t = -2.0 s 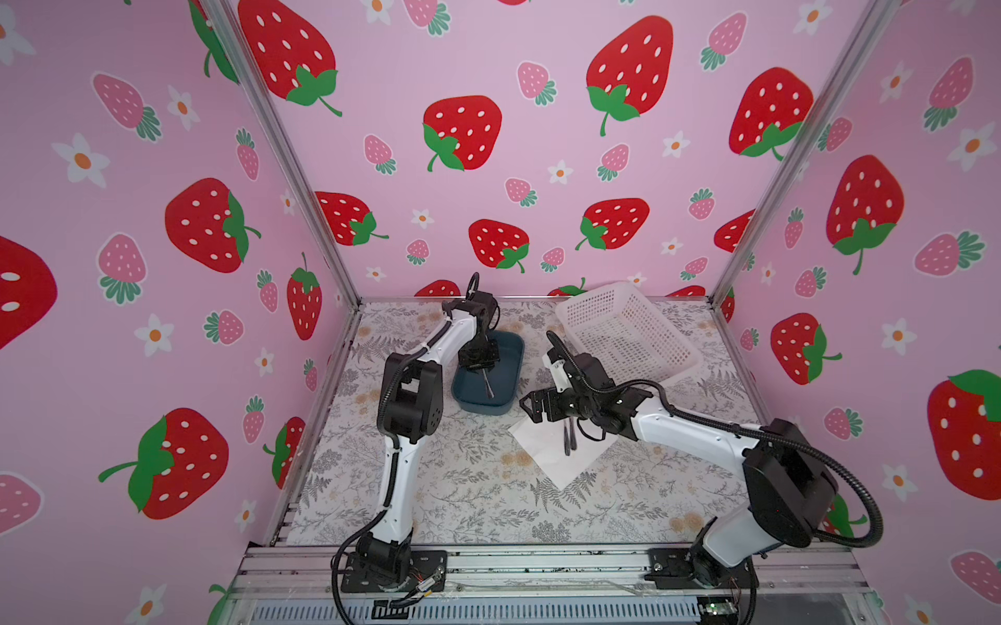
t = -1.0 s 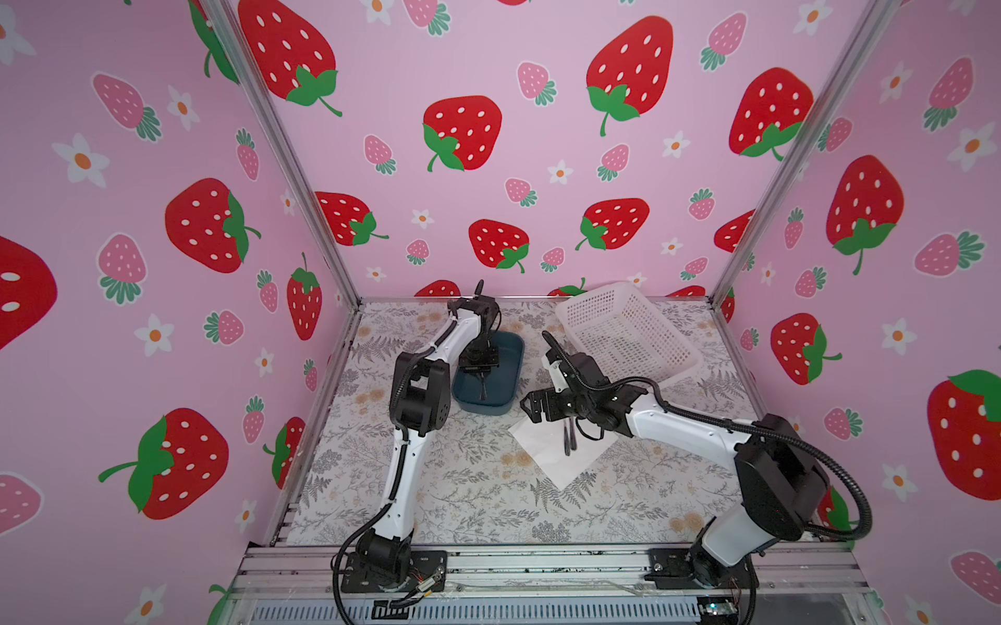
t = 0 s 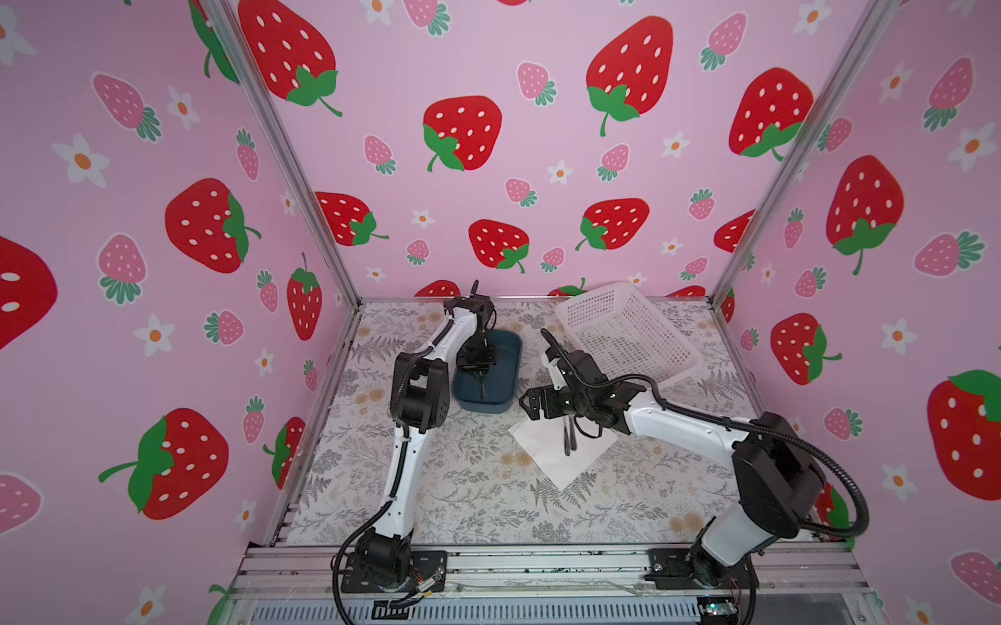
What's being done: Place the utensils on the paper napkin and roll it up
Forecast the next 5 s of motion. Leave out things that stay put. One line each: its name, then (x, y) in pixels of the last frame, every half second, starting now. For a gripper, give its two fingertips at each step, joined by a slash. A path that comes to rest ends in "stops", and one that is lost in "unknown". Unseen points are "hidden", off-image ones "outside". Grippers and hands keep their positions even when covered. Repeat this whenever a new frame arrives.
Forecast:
metal spoon: (482, 378) (482, 378) (482, 378) (482, 378) (482, 376) (501, 382) (527, 392) (543, 415) (548, 424) stops
robot's left gripper: (481, 379)/(485, 378) (480, 379)/(486, 378) (480, 377)/(483, 377) (483, 376)/(483, 376) (481, 373)/(482, 373) (487, 366)/(488, 366) (526, 378)/(526, 378) (548, 415)/(549, 415) (550, 426)/(551, 426) stops
robot's right gripper: (519, 399)/(549, 395) (520, 399)/(550, 395) (521, 400)/(552, 396) (522, 400)/(553, 397) (536, 393)/(568, 392) (553, 390)/(584, 395) (562, 390)/(592, 397) (570, 398)/(600, 408) stops

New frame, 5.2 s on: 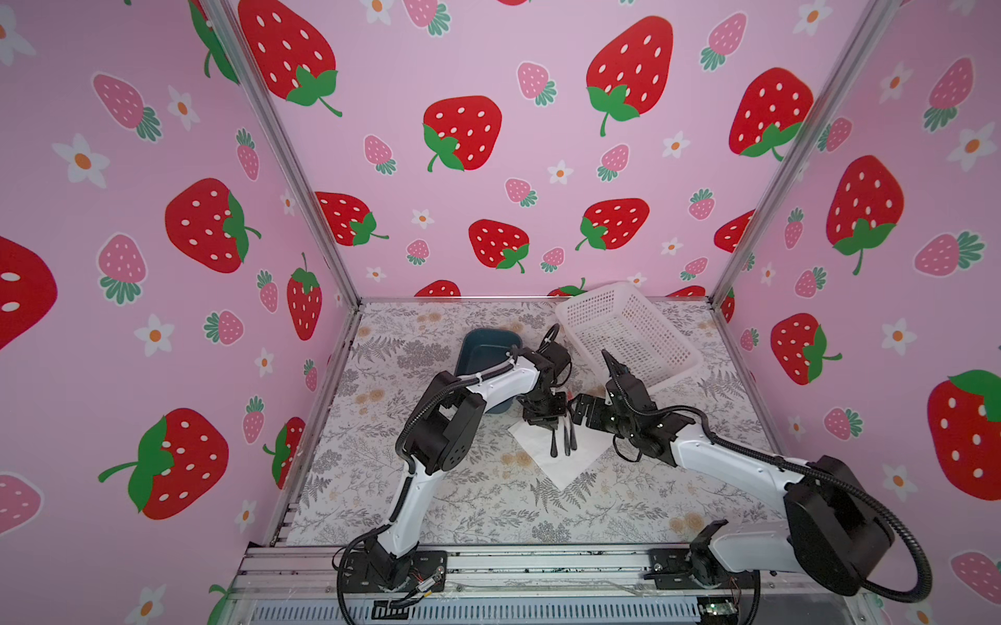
robot's left gripper: (554, 429)/(557, 428) (556, 425)/(559, 425) (554, 423)/(559, 423) (551, 412)/(559, 411) (547, 416)/(555, 416) (533, 418)/(542, 417) (499, 428)/(509, 426) (490, 430)/(501, 428) (486, 431)/(498, 427) (496, 397)/(511, 393) (489, 415)/(505, 410)
robot's right gripper: (569, 401)/(598, 411) (569, 401)/(599, 411) (570, 401)/(599, 411) (578, 400)/(607, 417) (586, 397)/(614, 416) (584, 395)/(612, 413) (560, 423)/(588, 438) (562, 437)/(592, 452) (569, 446)/(602, 456) (565, 424)/(594, 436) (565, 420)/(593, 435)

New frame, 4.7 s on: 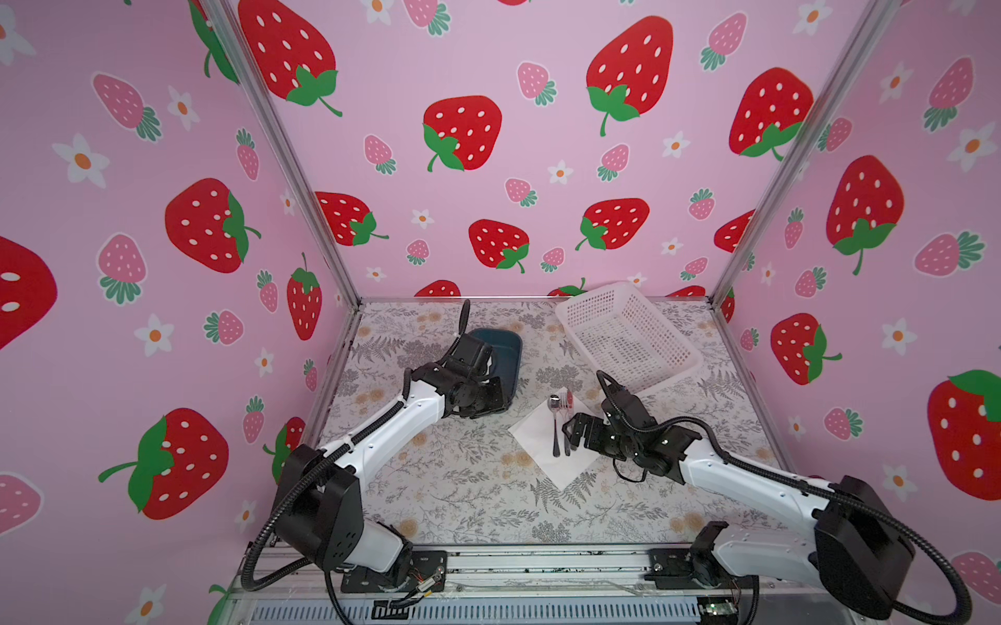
robot's left gripper: (494, 407)/(510, 403) (489, 416)/(505, 411) (494, 433)/(512, 428) (505, 452)/(524, 449) (503, 464)/(522, 459) (504, 464)/(523, 459) (507, 467)/(526, 462) (508, 467)/(527, 462) (508, 465)/(526, 460) (508, 464)/(526, 458) (519, 462)/(533, 457)
robot's right gripper: (563, 426)/(592, 439) (557, 431)/(585, 446) (554, 444)/(579, 458) (556, 468)/(580, 482) (548, 470)/(568, 487) (551, 465)/(566, 487) (558, 453)/(570, 477) (559, 449)/(571, 472) (561, 448)/(574, 473) (554, 438)/(566, 460) (559, 431)/(570, 453)

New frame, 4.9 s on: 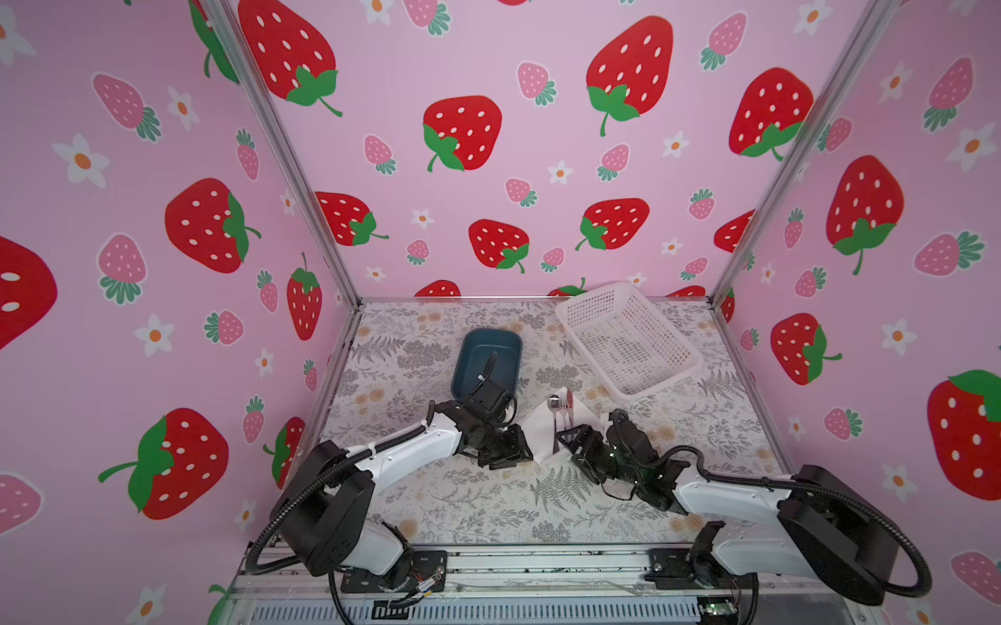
robot's left gripper: (517, 463)/(531, 458) (532, 461)/(545, 456) (546, 450)/(559, 445) (551, 441)/(563, 436) (540, 440)/(555, 439) (547, 442)/(563, 447) (548, 445)/(561, 456) (558, 447)/(561, 450) (563, 440)/(565, 441) stops
robot's right gripper: (557, 433)/(569, 455) (562, 430)/(573, 453) (567, 434)/(577, 457) (561, 429)/(569, 452) (563, 428)/(570, 452) (563, 428)/(570, 452) (563, 428)/(570, 452) (565, 429)/(571, 453) (583, 434)/(589, 453) (586, 446)/(590, 451) (569, 450)/(573, 453)

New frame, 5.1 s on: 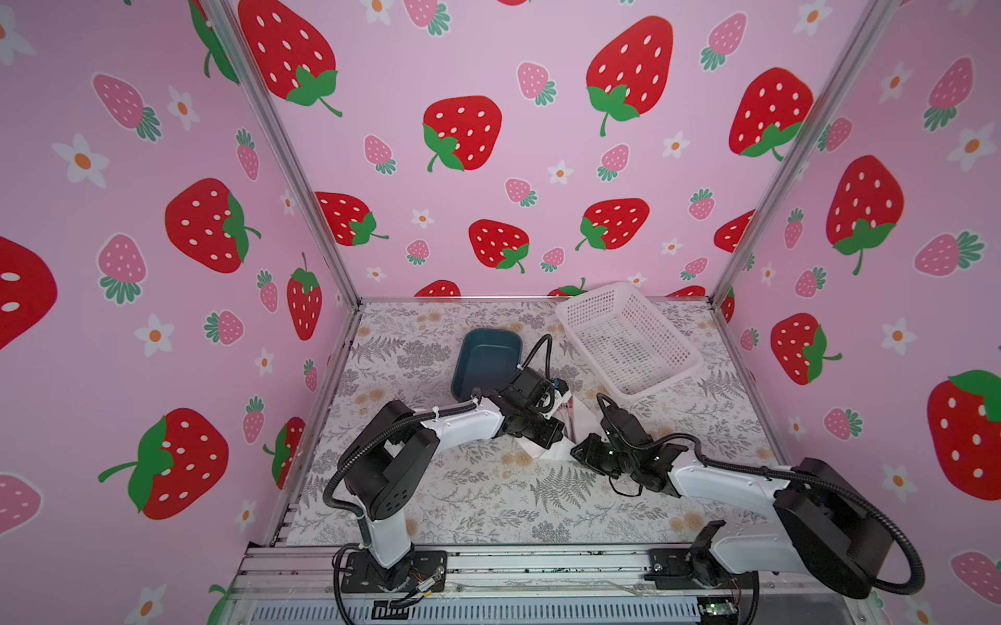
robot's left gripper: (561, 438)/(561, 438) (562, 438)/(562, 438) (562, 436)/(562, 436) (562, 436)/(562, 436) (560, 435)/(560, 435) (543, 427)/(555, 431) (540, 440)/(552, 445) (543, 444)/(549, 447) (543, 434)/(552, 437) (555, 453)/(559, 454) (545, 450)/(550, 452)

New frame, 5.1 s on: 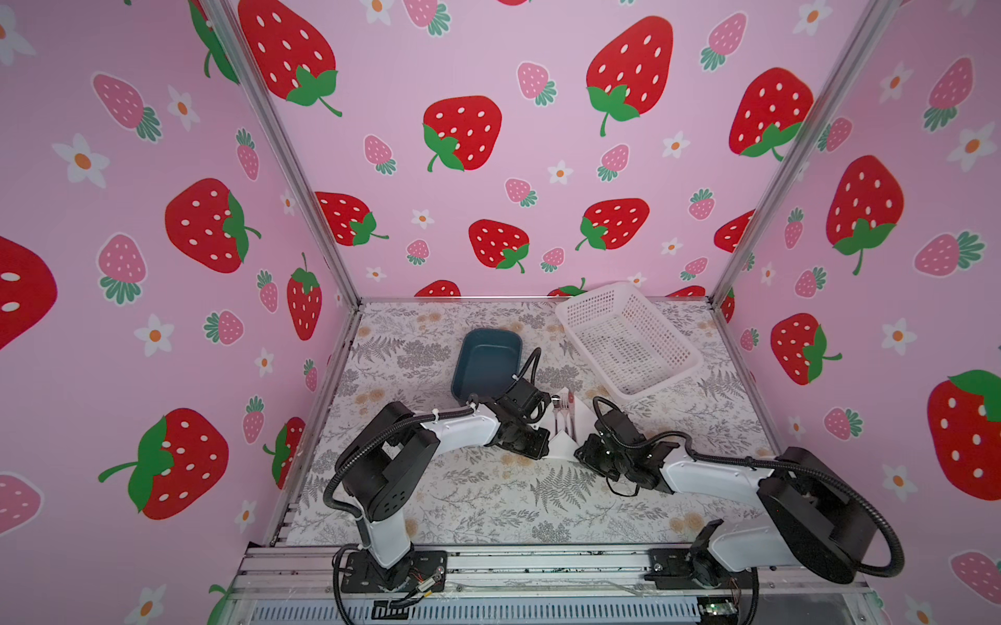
robot's left gripper: (543, 451)/(547, 453) (542, 452)/(546, 454) (541, 445)/(548, 447) (550, 448)/(556, 449) (543, 456)/(547, 456) (543, 456)/(547, 456) (543, 456)/(547, 457) (543, 456)/(547, 456) (544, 455)/(549, 455) (573, 450)/(573, 450) (578, 453)/(578, 453)

